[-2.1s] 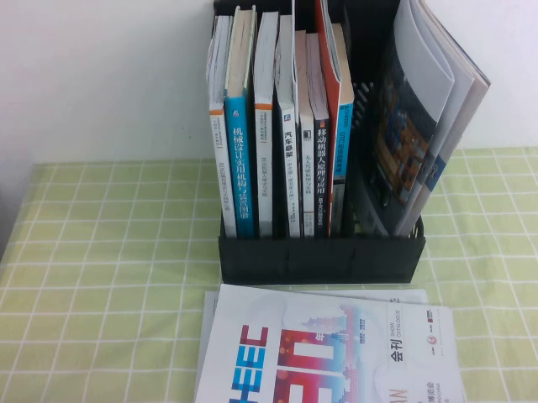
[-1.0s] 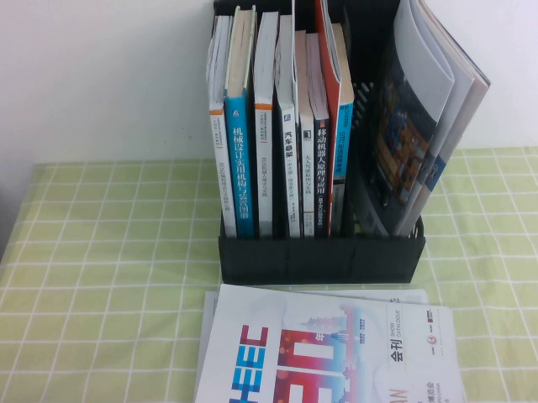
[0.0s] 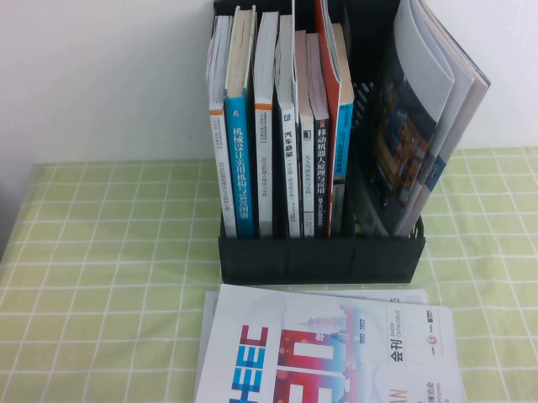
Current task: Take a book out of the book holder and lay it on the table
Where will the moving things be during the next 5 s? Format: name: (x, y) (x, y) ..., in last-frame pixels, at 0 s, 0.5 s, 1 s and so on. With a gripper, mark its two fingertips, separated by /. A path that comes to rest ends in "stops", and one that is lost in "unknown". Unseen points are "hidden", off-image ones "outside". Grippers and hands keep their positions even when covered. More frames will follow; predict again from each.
red and white brochure: (330, 109) (330, 109) (330, 109) (330, 109) (330, 109) (330, 109) (330, 109) (330, 109) (332, 104) (335, 127) (329, 193)
robot's left gripper: outside outside outside outside (89, 163)/(89, 163) (268, 93)/(268, 93) (298, 103)/(298, 103) (298, 105)/(298, 105) (299, 107)/(299, 107) (301, 79)/(301, 79) (141, 63)/(141, 63)
robot's right gripper: outside outside outside outside outside (425, 176)/(430, 174) (323, 126)/(349, 113) (309, 111)/(331, 102) (323, 85)/(324, 84) outside (329, 13)/(330, 11)

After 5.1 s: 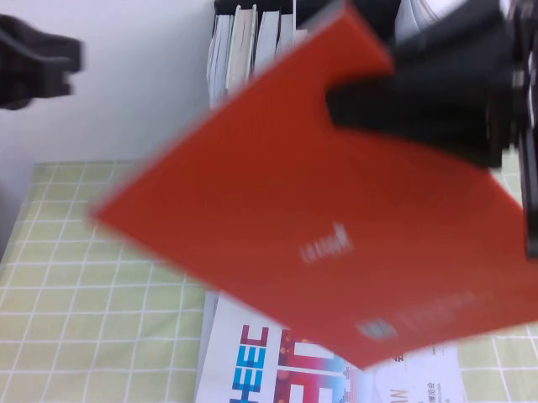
red and white brochure: (328, 206) (385, 254) (399, 290) (386, 320) (372, 349) (367, 361) stops
robot's left gripper: (80, 55)/(80, 55) (97, 214)/(97, 214) (102, 234)/(102, 234) (112, 245)/(112, 245) (72, 254)/(72, 254) (77, 381)/(77, 381) (82, 385)/(82, 385) (88, 397)/(88, 397) outside outside outside
robot's right gripper: (330, 96)/(331, 93) (360, 201)/(360, 199) (265, 328)/(265, 326) outside/(242, 359) (292, 194)/(292, 189) (425, 323)/(425, 323) (475, 386)/(475, 386) (470, 390)/(470, 390) (470, 392)/(470, 392) (470, 392)/(470, 392) (508, 379)/(508, 379)

